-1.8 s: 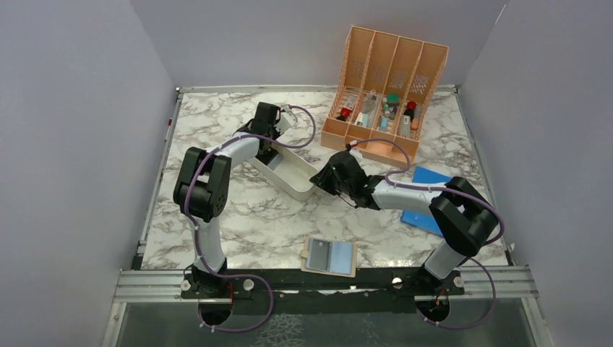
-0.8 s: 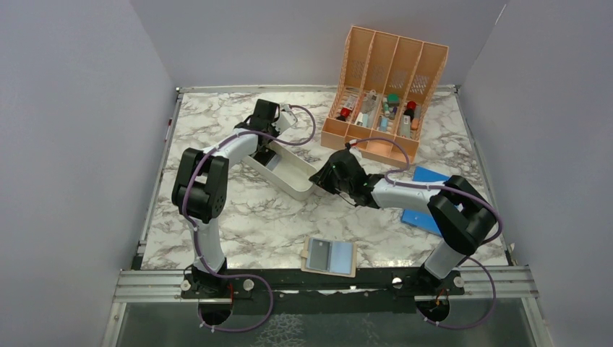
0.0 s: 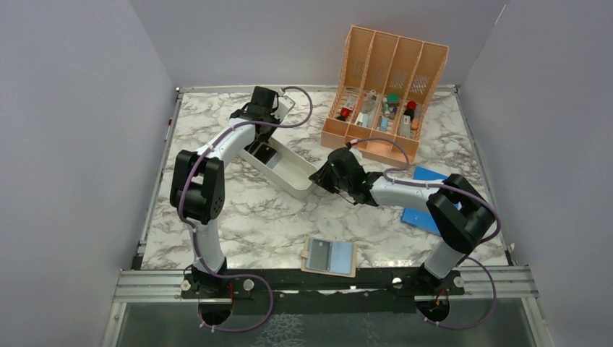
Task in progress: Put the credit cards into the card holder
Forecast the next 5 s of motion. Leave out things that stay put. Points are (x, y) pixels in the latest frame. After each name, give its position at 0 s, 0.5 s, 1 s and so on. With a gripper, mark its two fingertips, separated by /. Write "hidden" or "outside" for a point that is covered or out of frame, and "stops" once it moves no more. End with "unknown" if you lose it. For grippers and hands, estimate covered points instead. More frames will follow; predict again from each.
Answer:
robot's left gripper: (262, 134)/(262, 134) (262, 124)/(262, 124) (257, 124)/(257, 124) (265, 134)/(265, 134) (263, 136)/(263, 137) (253, 137)/(266, 148) (251, 133)/(254, 136) (252, 133)/(263, 142) (249, 138)/(264, 150) (245, 134)/(256, 144) (241, 131)/(251, 141)

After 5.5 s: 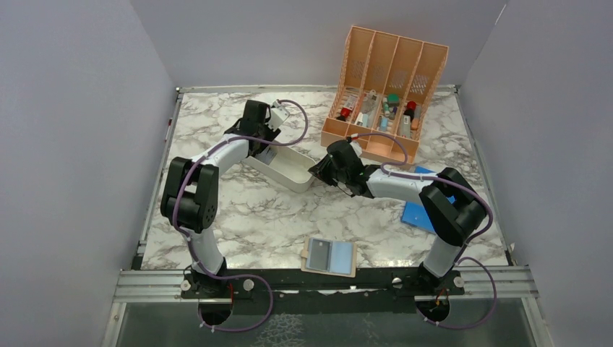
black credit card: (262, 150) (262, 150) (262, 150) (262, 150) (269, 132) (285, 144) (298, 150) (310, 157) (316, 158) stops
robot's left gripper: (249, 132)/(259, 142) (253, 137)/(263, 146) (255, 136)/(265, 145) (257, 136)/(267, 144) (267, 120)/(279, 127) (286, 134)/(297, 135) (313, 148)/(322, 149) (312, 149)/(322, 149) (311, 150)/(321, 151) stops
robot's right gripper: (311, 172)/(315, 174) (311, 172)/(315, 174) (311, 172)/(314, 174) (311, 172)/(314, 174) (310, 172)/(314, 175) (316, 170)/(328, 174) (311, 175)/(317, 175) stops

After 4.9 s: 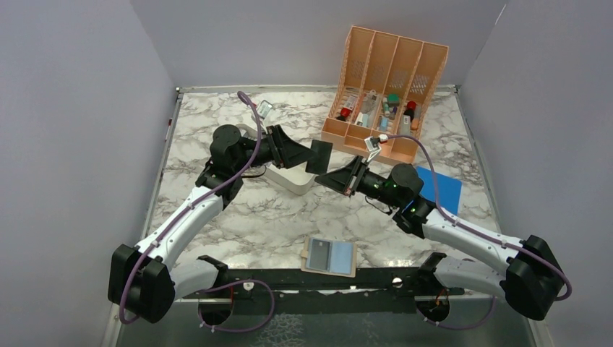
black credit card: (319, 157) (317, 159) (318, 193) (321, 233) (316, 248) (320, 250) (325, 252) (329, 254) (330, 254) stops
robot's left gripper: (310, 151)/(316, 152) (313, 154)/(313, 154) (317, 188)/(317, 188) (319, 227)/(319, 227) (314, 241)/(314, 241) (317, 246)/(317, 246) (326, 248)/(326, 248) (328, 248)/(328, 248) (329, 250)/(329, 250) (329, 256)/(329, 256) (326, 251)/(326, 251)
robot's right gripper: (316, 179)/(316, 179) (314, 181)/(314, 182) (328, 202)/(339, 205) (349, 233)/(361, 237) (356, 246)/(368, 249) (354, 251)/(363, 254) (351, 253)/(358, 255) stops

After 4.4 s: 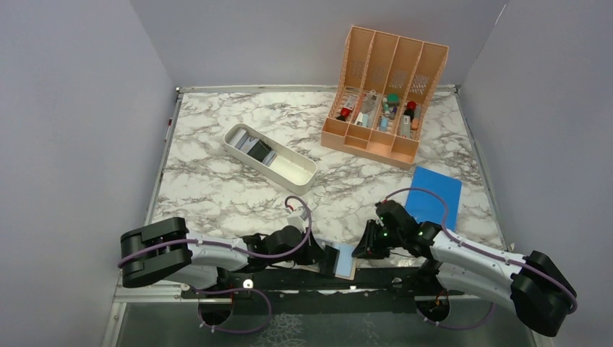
black credit card: (329, 260) (331, 259) (333, 258) (334, 258) (334, 258) (336, 259) (338, 260) (340, 261) (341, 258) stops
robot's left gripper: (328, 256)/(328, 256) (328, 252)/(328, 252) (328, 251)/(328, 251) (331, 253)/(336, 253) (331, 253)/(336, 253) (334, 253)/(343, 253) (333, 252)/(342, 253) (338, 254)/(347, 255) (332, 227)/(341, 227) (326, 222)/(336, 223) (309, 240)/(319, 242)
robot's right gripper: (354, 254)/(358, 255) (353, 252)/(357, 254) (353, 252)/(357, 254) (352, 252)/(357, 254) (353, 251)/(358, 253) (353, 251)/(358, 252) (356, 252)/(362, 255) (352, 255)/(357, 258) (349, 232)/(353, 235) (348, 234)/(355, 238) (348, 251)/(357, 256)

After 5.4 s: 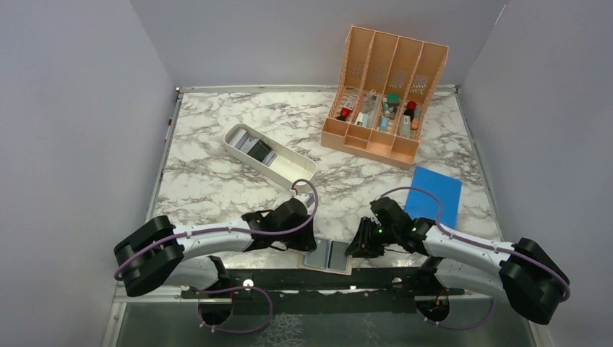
black credit card: (338, 256) (337, 250) (337, 243) (336, 237) (334, 236) (331, 235) (328, 235) (323, 235) (318, 236) (315, 237) (313, 238)
tan card holder with blue sleeves: (327, 255) (326, 250) (325, 244) (325, 239) stops
robot's left gripper: (310, 245)/(316, 247) (312, 237)/(317, 237) (308, 228)/(317, 229) (301, 234)/(310, 235) (302, 235)/(311, 236) (302, 235)/(311, 236) (302, 235)/(311, 236) (302, 235)/(311, 236) (301, 235)/(310, 236) (296, 227)/(305, 227) (291, 187)/(304, 188)
robot's right gripper: (346, 252)/(352, 255) (345, 240)/(349, 241) (343, 234)/(349, 235) (341, 235)/(347, 236) (337, 234)/(343, 235) (331, 230)/(336, 231) (329, 232)/(330, 232) (325, 229)/(325, 230) (330, 233)/(332, 234) (342, 226)/(346, 227) (338, 224)/(345, 224)

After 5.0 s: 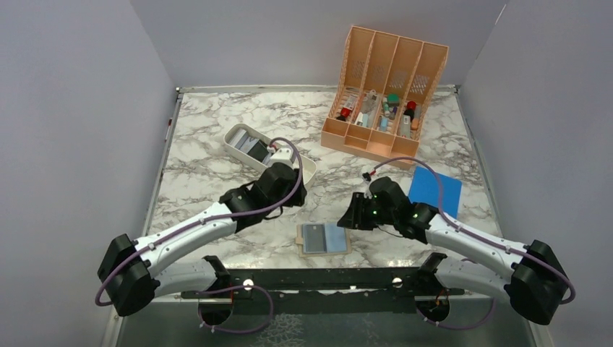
robot's left gripper: (293, 191)/(305, 192) (256, 139)/(268, 141) (251, 140)/(266, 144) (251, 144)/(268, 151) (254, 143)/(266, 148) (258, 141)/(261, 142) (251, 141)/(264, 147) (237, 135)/(253, 142) (228, 130)/(245, 139) stops
robot's right gripper: (338, 224)/(345, 224) (333, 215)/(340, 215) (323, 207)/(330, 205) (321, 207)/(327, 206) (321, 207)/(327, 205) (321, 206)/(328, 205) (322, 207)/(328, 206) (322, 207)/(328, 206) (310, 190)/(320, 191) (302, 181)/(312, 183) (304, 182)/(310, 184)

